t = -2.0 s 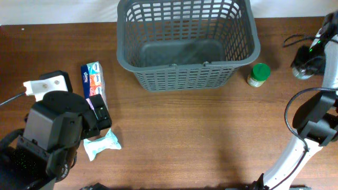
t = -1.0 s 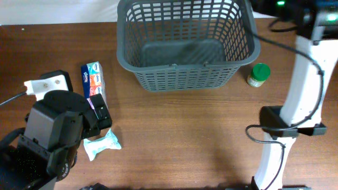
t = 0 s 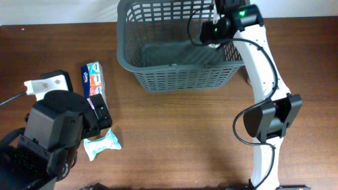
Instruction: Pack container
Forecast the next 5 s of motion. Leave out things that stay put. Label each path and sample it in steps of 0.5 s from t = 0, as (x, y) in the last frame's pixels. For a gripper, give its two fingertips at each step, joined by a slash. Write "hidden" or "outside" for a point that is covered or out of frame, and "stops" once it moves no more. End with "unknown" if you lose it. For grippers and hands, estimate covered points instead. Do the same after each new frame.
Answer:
small tin can: (213, 42) (210, 55) (209, 60) stops
robot's right gripper: (204, 40)/(219, 40) (202, 56)/(217, 55) (202, 56)/(217, 55) (202, 56)/(217, 56) (202, 59)/(216, 59) (198, 60)/(221, 58) (197, 54)/(221, 53) (208, 10)/(237, 8) (296, 11)/(330, 23) (289, 44)/(314, 59) (267, 67)/(289, 79)

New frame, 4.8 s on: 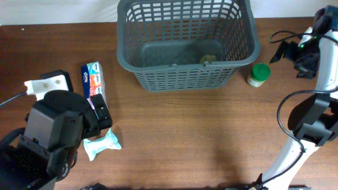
jar with green lid: (259, 75) (259, 75) (259, 75) (259, 75) (259, 75) (259, 75) (259, 75) (259, 75) (259, 75) (262, 74) (268, 73)
robot's right gripper: (272, 62)/(295, 75) (258, 64)/(280, 74) (250, 62)/(272, 72) (250, 67)/(273, 76) (249, 68)/(272, 77) (248, 72)/(270, 80) (246, 77)/(268, 83) (246, 77)/(269, 83) (247, 77)/(267, 83) (251, 78)/(264, 82) (253, 78)/(266, 82)

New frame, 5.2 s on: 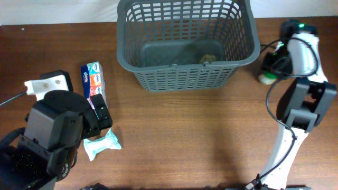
jar with green lid: (270, 73) (306, 40) (284, 13) (234, 19) (216, 42) (208, 53) stops
robot's right gripper: (263, 74)/(276, 79) (305, 36)/(320, 45) (284, 8)/(300, 15) (213, 15)/(230, 15) (201, 42)/(215, 42) (200, 63)/(213, 63) (199, 60)/(215, 60) (199, 26)/(227, 24) (293, 4)/(331, 15) outside (318, 61)/outside

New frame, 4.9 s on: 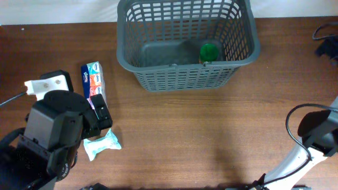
robot's left gripper: (59, 109)/(101, 99) (61, 110)/(103, 99) (67, 110)/(108, 101) (72, 90)/(112, 79) (56, 68)/(96, 64) (48, 71)/(79, 65) (74, 88)/(100, 82) (86, 99)/(110, 94) (87, 107)/(110, 100) (87, 110)/(110, 102) (89, 111)/(112, 105)
robot's right gripper: (321, 58)/outside (315, 64)/outside stops

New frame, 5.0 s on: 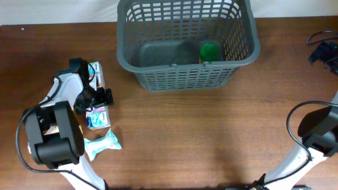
multicolour tissue multipack: (96, 96) (96, 94) (73, 71) (58, 34) (104, 28) (150, 21) (159, 25) (159, 32) stops
robot's left gripper: (89, 111)/(112, 105) (89, 110)/(112, 104) (94, 104)/(97, 103) outside (150, 9)/(156, 10) (155, 20)/(163, 21) (152, 22)/(168, 25) (148, 22)/(171, 27) (44, 26)/(79, 17) (35, 91)/(57, 66) (58, 135)/(59, 108)

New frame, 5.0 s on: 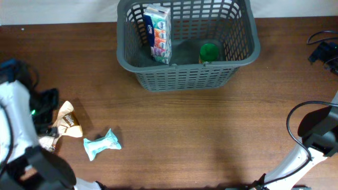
beige and brown food bag: (55, 134) (55, 134) (55, 134) (55, 134) (55, 131) (55, 127) (55, 123) (17, 49) (126, 9) (159, 23) (162, 33)
robot's left gripper: (58, 135)/(59, 108) (49, 156)/(37, 135) (44, 147)/(32, 126) (61, 138)/(49, 118) (63, 144)/(53, 124) (63, 146)/(54, 126) (61, 135)/(61, 135) (2, 46)/(2, 46) outside (163, 17)/(163, 17) (166, 30)/(166, 30)

